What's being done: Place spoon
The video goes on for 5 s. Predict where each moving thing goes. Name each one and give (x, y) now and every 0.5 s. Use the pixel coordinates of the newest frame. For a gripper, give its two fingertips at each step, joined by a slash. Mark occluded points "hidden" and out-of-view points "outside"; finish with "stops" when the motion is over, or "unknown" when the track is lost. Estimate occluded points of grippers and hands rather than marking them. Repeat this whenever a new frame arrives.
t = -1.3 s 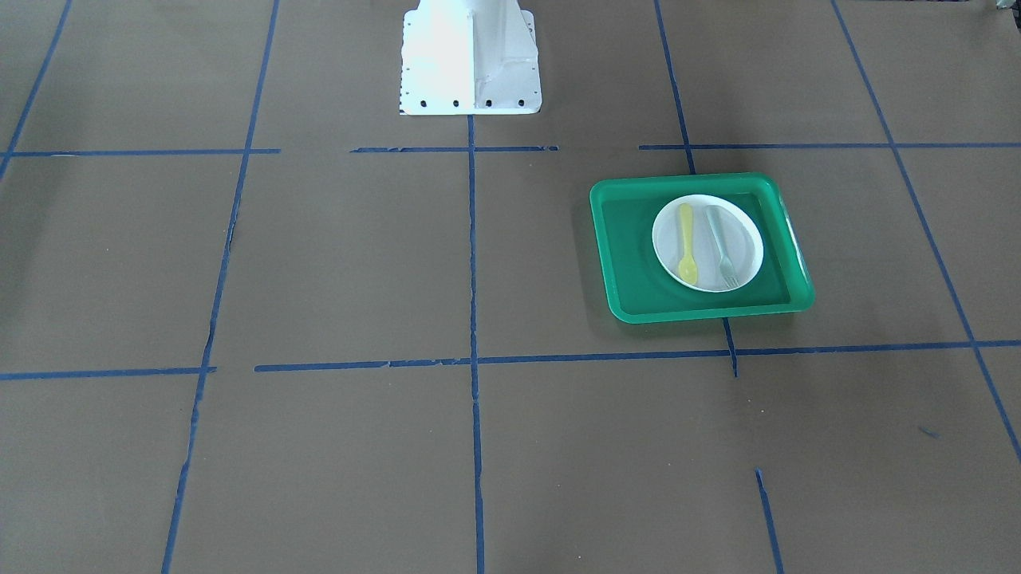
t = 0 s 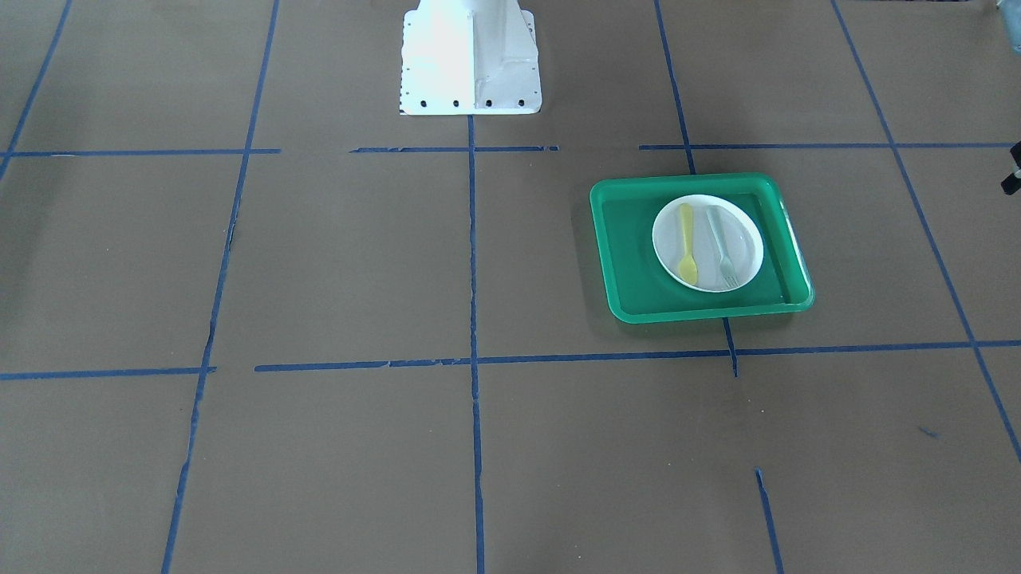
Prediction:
yellow plastic spoon: (688, 246) (688, 246) (688, 246) (688, 246) (688, 246) (688, 246) (688, 246) (690, 241) (678, 242) (658, 246) (638, 250)
robot's left gripper: outside/(1019, 189) (910, 246)/(851, 237) (766, 263)/(713, 257) (720, 267)/(682, 263) (704, 262)/(674, 258) (700, 257)/(672, 253) (691, 256)/(682, 255) (690, 253)/(683, 252) (694, 244)/(687, 243) (651, 251)/(643, 252) (646, 254)/(630, 256)

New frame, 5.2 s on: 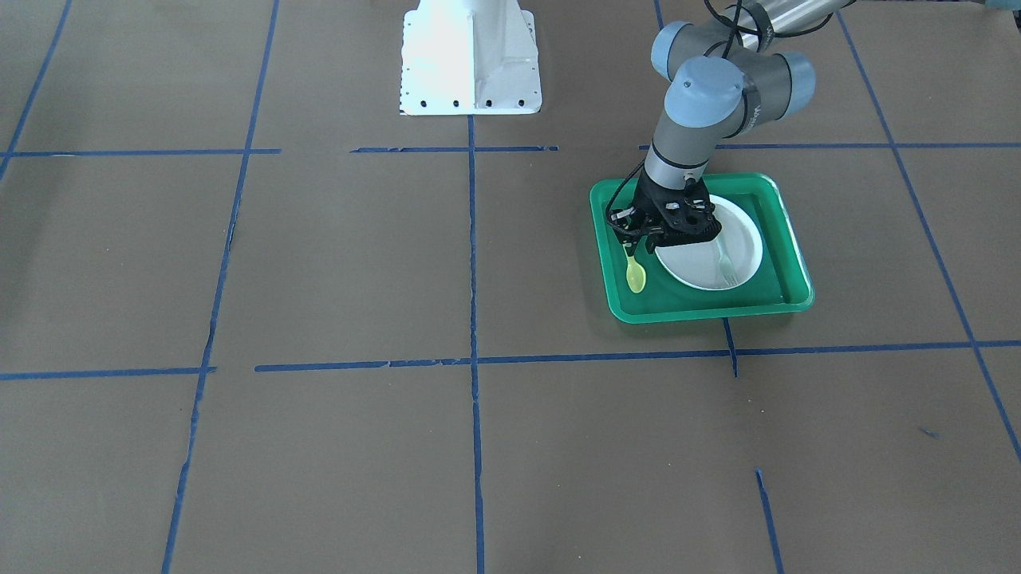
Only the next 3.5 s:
robot's left gripper: (656, 252)/(623, 256) (721, 250)/(664, 253) (928, 239)/(860, 235) outside outside stops

